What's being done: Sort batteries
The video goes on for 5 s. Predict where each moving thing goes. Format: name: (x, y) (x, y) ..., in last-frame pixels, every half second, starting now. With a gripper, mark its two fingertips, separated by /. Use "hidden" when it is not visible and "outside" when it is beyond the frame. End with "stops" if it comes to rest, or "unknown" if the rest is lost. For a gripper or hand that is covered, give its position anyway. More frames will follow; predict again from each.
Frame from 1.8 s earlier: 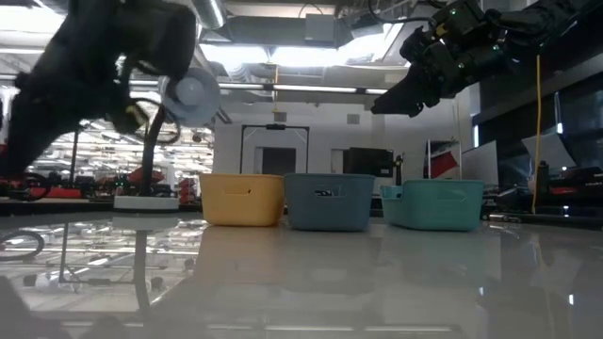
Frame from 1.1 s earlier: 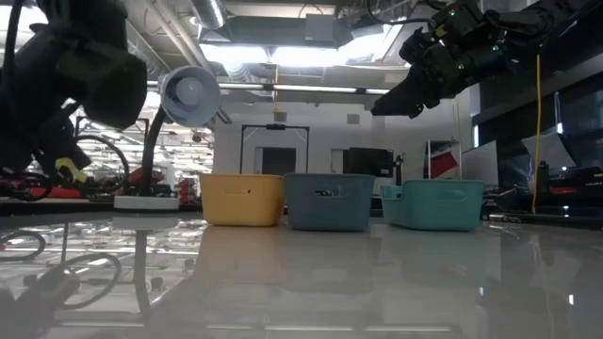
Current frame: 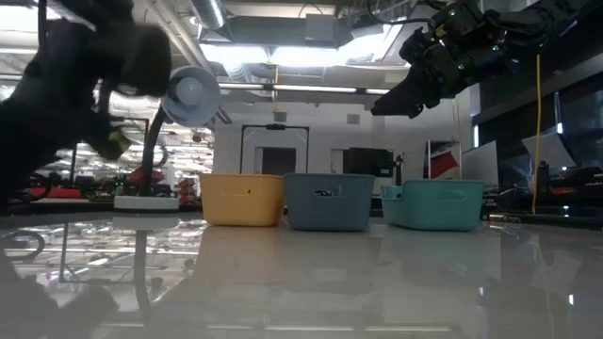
small dark battery: hidden (253, 116) (332, 131) hidden hidden hidden hidden hidden hidden hidden hidden
robot's left gripper: outside (218, 135)/(220, 132) (328, 130)/(330, 127) (414, 158)/(416, 156) (415, 166)/(423, 159) (387, 122)/(393, 116) (210, 118)/(211, 118) outside outside outside outside
robot's right gripper: (376, 104)/(373, 111) (376, 104)/(373, 111) (374, 117)/(377, 120) (400, 130)/(407, 132) (399, 130)/(405, 133) (395, 126)/(401, 129) (393, 122)/(398, 126) (391, 119)/(396, 124) (391, 118)/(396, 124) (391, 119)/(396, 125) (389, 126)/(393, 130)

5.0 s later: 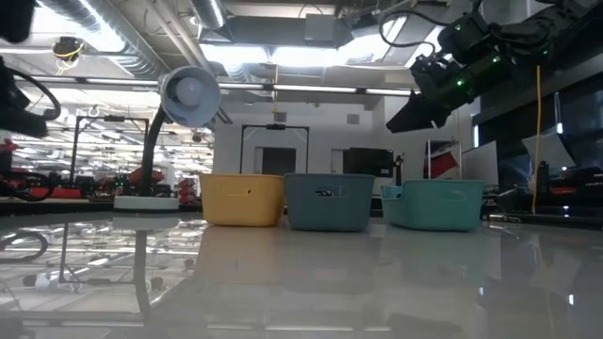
black and copper battery: hidden hidden hidden hidden hidden hidden (92, 154) (191, 121) (230, 108) (307, 134) hidden
robot's left gripper: outside outside outside outside outside outside (104, 150)/(110, 148) (217, 109)/(221, 106) (239, 101)/(243, 97) (309, 130)/(313, 124) (332, 146)/(340, 135)
robot's right gripper: (389, 126)/(393, 130) (378, 117)/(381, 122) stops

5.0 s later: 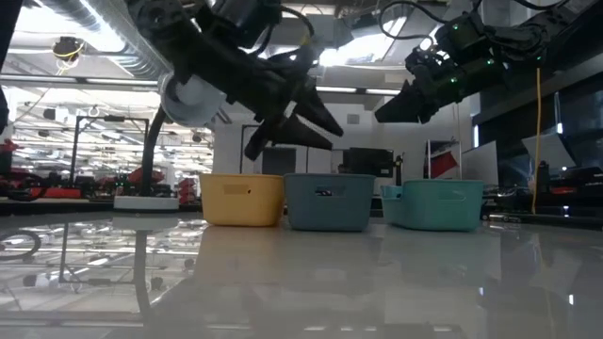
robot's left gripper: (332, 146)/(340, 135) (315, 121)/(325, 108) (200, 147)/(210, 143) (89, 157)/(101, 158) outside outside outside outside outside outside (45, 201)/(49, 199)

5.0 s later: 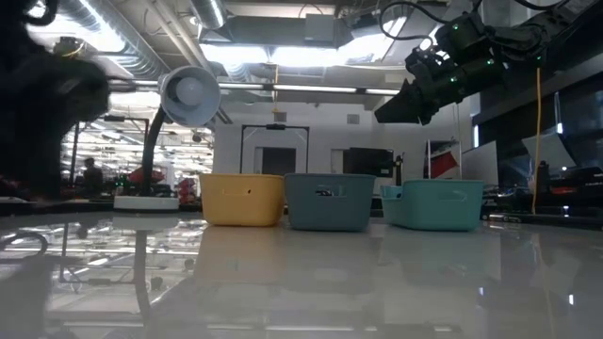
black and copper battery: (51, 197) (185, 124) (295, 112) (391, 142) hidden hidden hidden hidden hidden hidden hidden
robot's left gripper: (45, 201)/(49, 199) (189, 132)/(191, 128) (302, 94)/(304, 91) (402, 136)/(404, 134) (424, 167)/(426, 165) (420, 162)/(428, 157) (336, 109)/(344, 107) (174, 129)/(175, 133) outside outside outside
robot's right gripper: (377, 114)/(379, 120) (377, 114)/(380, 120) (377, 116)/(381, 121) (389, 132)/(396, 133) (393, 135)/(400, 134) (393, 135)/(400, 134) (390, 129)/(397, 128) (385, 125)/(391, 125) stops

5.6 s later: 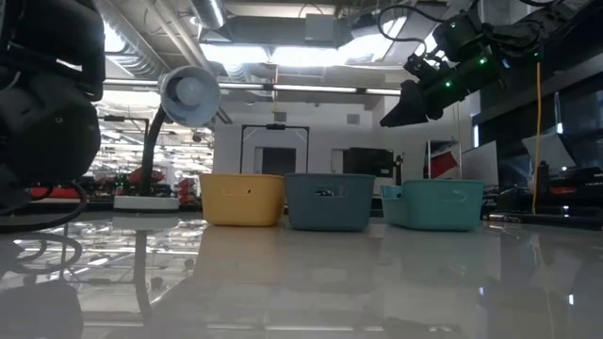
robot's left gripper: outside outside outside outside outside outside (111, 125)/(113, 124) (250, 140)/(251, 139) (264, 177)/(266, 176) (252, 188)/(258, 185) (264, 131)/(272, 126)
robot's right gripper: (383, 124)/(389, 125) (383, 123)/(389, 125) (382, 123)/(389, 125) (382, 122)/(387, 124) (381, 122)/(387, 124) (381, 122)/(387, 124) (381, 120)/(387, 122) (382, 123)/(387, 126) (414, 159)/(422, 158) (419, 165)/(429, 166) (432, 143)/(440, 146)

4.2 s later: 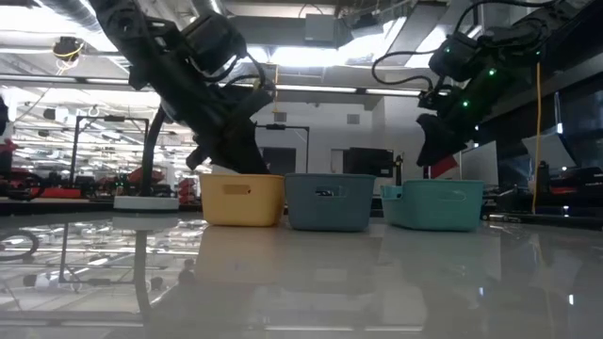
robot's left gripper: (263, 179)/(265, 177) (252, 185)/(260, 181) (260, 108)/(267, 105) (260, 87)/(264, 84) (256, 98)/(261, 95) stops
robot's right gripper: (421, 165)/(430, 165) (418, 164)/(427, 166) (461, 134)/(469, 139) (504, 150)/(508, 148) (486, 191)/(500, 187) (469, 201)/(484, 199) (473, 207)/(485, 204) (479, 207)/(489, 204) (493, 208)/(488, 200) (515, 223)/(503, 213) (512, 228)/(501, 220)

